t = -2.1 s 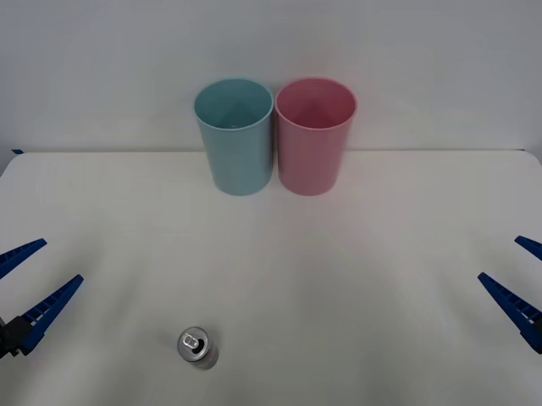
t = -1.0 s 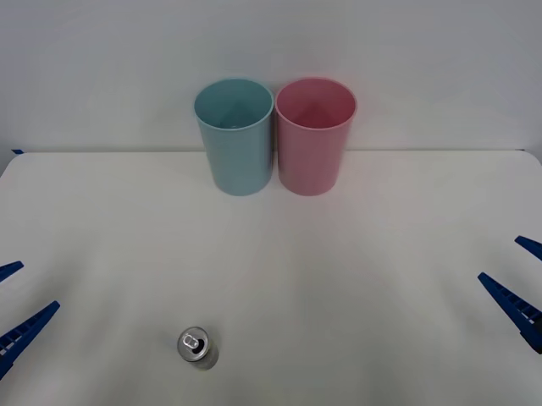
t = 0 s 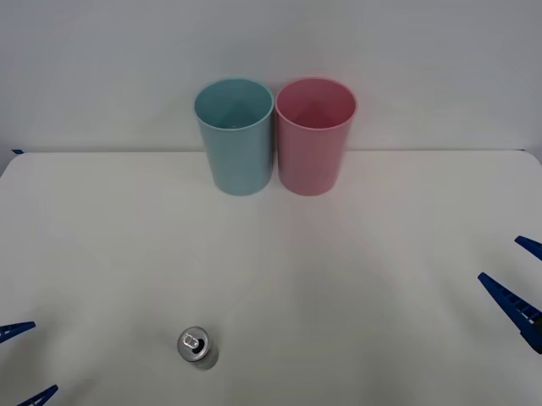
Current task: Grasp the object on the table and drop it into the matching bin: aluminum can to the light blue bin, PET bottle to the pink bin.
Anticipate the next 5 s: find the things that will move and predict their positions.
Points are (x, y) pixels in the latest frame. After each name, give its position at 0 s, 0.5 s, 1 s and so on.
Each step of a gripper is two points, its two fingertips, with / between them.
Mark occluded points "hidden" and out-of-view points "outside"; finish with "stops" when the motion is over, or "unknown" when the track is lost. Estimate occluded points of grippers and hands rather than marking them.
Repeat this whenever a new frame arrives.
black aluminum soda can: (197, 348) (197, 348) (197, 348) (197, 348) (197, 348) (197, 348) (197, 347) (196, 342) (194, 337) (185, 323) (166, 286)
robot's left gripper: (53, 385)/(32, 327) (86, 404)/(71, 342) (115, 404)/(100, 342) (146, 392)/(130, 332) (173, 390)/(156, 332) (201, 382)/(183, 325) (217, 371)/(199, 317) (217, 361)/(203, 319) (212, 338)/(210, 334) (201, 321)/(200, 318) (181, 278)/(179, 275)

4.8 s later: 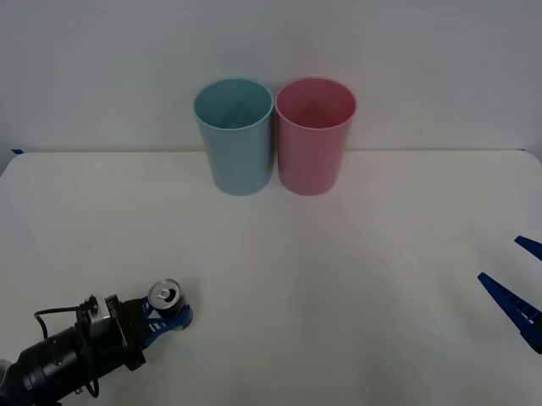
black aluminum soda can: (170, 304) (158, 260) (143, 219) (131, 163) (127, 111) (154, 69) (184, 47) (200, 55) (216, 63) (224, 131) hidden
robot's left gripper: (187, 298)/(185, 295) (175, 251)/(173, 248) (160, 210)/(158, 208) (140, 155)/(137, 153) (144, 99)/(141, 98) (169, 58)/(166, 57) (198, 39)/(195, 38) (217, 39)/(214, 38) (231, 44)/(213, 37) (242, 48)/(202, 32) (232, 50)/(193, 36)

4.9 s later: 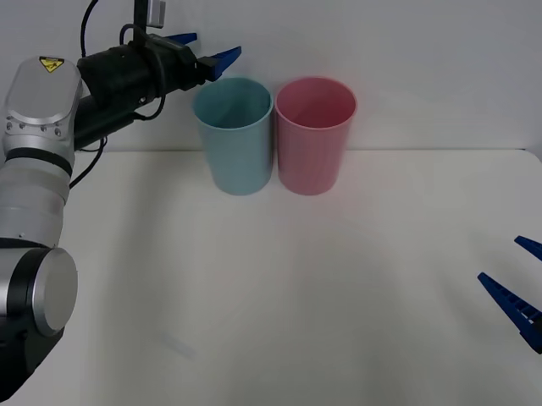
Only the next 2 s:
robot's left gripper: (237, 49)/(197, 35) (208, 63)/(169, 47) (163, 105)/(126, 83) (112, 158)/(76, 127) (72, 222)/(35, 182)

